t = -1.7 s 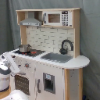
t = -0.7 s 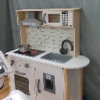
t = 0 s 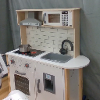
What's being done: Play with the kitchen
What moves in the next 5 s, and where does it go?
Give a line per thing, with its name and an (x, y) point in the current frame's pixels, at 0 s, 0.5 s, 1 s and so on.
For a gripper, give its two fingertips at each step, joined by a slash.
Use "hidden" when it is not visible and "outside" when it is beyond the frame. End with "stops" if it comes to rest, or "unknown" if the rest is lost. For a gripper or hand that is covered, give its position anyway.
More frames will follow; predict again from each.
white robot gripper: (5, 54)/(10, 66) (4, 58)/(8, 69) (5, 62)/(8, 73) (8, 66)/(9, 77) (11, 70)/(12, 80) (16, 70)/(16, 80) (19, 70)/(19, 80) (21, 70)/(21, 80) (23, 70)/(23, 80) (23, 72)/(23, 77) (21, 74)/(21, 76)

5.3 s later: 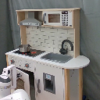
white oven door with window: (19, 86) (18, 86) (16, 86) (14, 87) (12, 87) (11, 87) (9, 87) stops
white robot gripper: (20, 75)/(20, 77) (18, 75)/(18, 77) (15, 76)/(15, 78) (13, 76)/(13, 78) (11, 76)/(11, 78) (9, 76)/(9, 78) (7, 75)/(7, 77) (6, 75)/(6, 80) (5, 73)/(5, 85) (3, 70)/(3, 81) (1, 70)/(0, 81)

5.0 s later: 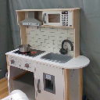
white robot gripper: (1, 70)/(0, 81) (1, 65)/(0, 76) (0, 49)/(1, 60) (0, 45)/(2, 57) (1, 41)/(3, 53) (4, 41)/(7, 53) (8, 41)/(10, 52) (9, 43)/(12, 53) (9, 46)/(12, 55) (9, 48)/(11, 57) (8, 52)/(10, 61)

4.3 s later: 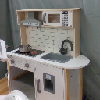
white robot gripper: (10, 47)/(11, 56) (9, 51)/(10, 60) (8, 54)/(9, 63) (7, 58)/(8, 66) (8, 62)/(7, 71) (11, 66)/(10, 74) (14, 69)/(13, 76) (16, 70)/(15, 77) (17, 72)/(17, 78) (18, 74)/(19, 80) (20, 75)/(20, 81)

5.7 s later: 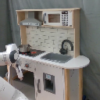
white robot gripper: (21, 74)/(22, 80) (24, 74)/(23, 79) (25, 73)/(24, 78) (24, 75)/(23, 80) (22, 76)/(21, 82) (20, 77)/(19, 83) (17, 78)/(17, 84) (15, 78)/(14, 84) (13, 78)/(12, 84) (10, 78)/(9, 84) (8, 77)/(6, 83)

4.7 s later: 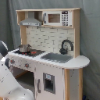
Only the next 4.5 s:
white robot gripper: (9, 78)/(7, 83) (7, 76)/(5, 82) (6, 75)/(4, 81) (6, 75)/(3, 81) (6, 74)/(3, 80) (6, 72)/(3, 79) (7, 70)/(3, 77) (8, 67)/(4, 74) (10, 64)/(5, 72) (11, 63)/(6, 70)

